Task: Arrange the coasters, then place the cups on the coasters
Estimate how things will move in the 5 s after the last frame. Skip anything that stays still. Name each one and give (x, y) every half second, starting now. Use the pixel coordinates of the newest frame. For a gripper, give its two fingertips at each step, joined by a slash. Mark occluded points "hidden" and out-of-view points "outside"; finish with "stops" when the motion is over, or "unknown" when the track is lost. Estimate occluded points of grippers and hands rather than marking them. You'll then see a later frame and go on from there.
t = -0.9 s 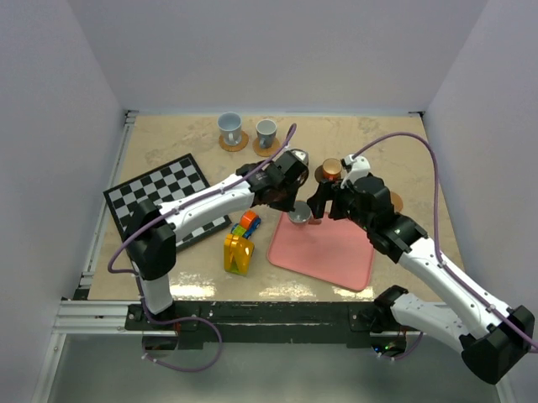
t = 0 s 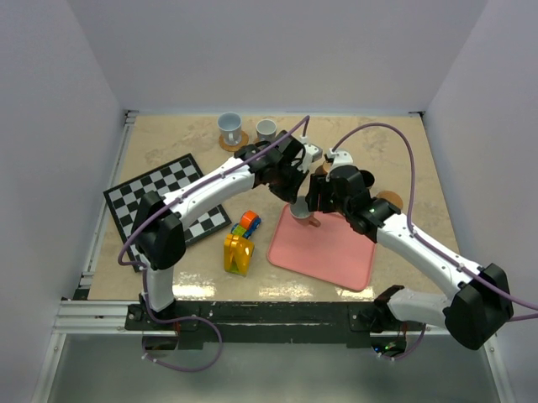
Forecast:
pink mug with grey interior: (302, 212) (303, 209) (305, 208) (322, 185) (360, 178) (403, 178) (398, 187) (397, 192) stops
robot's left gripper: (295, 201)/(295, 201) (297, 198)/(297, 198) (301, 195)/(301, 195) (274, 168)/(292, 177) (224, 133)/(250, 136) (209, 139)/(235, 138) (205, 139)/(230, 138) stops
robot's right gripper: (307, 198)/(324, 196) (308, 195)/(321, 192) (313, 199)/(315, 199) (327, 193)/(329, 193) (401, 153)/(403, 154) (414, 180)/(416, 181) (409, 190)/(411, 191) (408, 196)/(410, 197) stops

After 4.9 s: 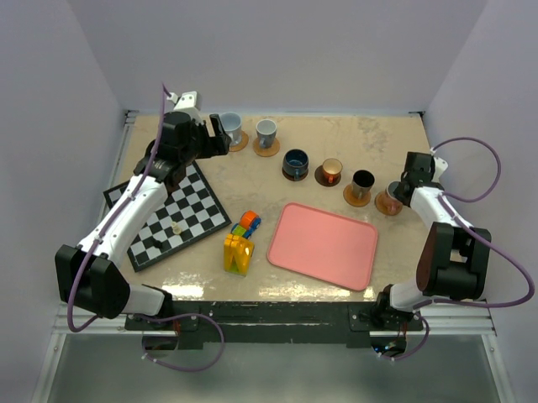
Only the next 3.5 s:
robot's right gripper: (405, 197)/(407, 199) (405, 198)/(407, 199) (403, 197)/(408, 200) (399, 191)/(412, 200) (401, 187)/(413, 196) (403, 190)/(406, 191) (401, 186)/(409, 191) (399, 170)/(422, 183)

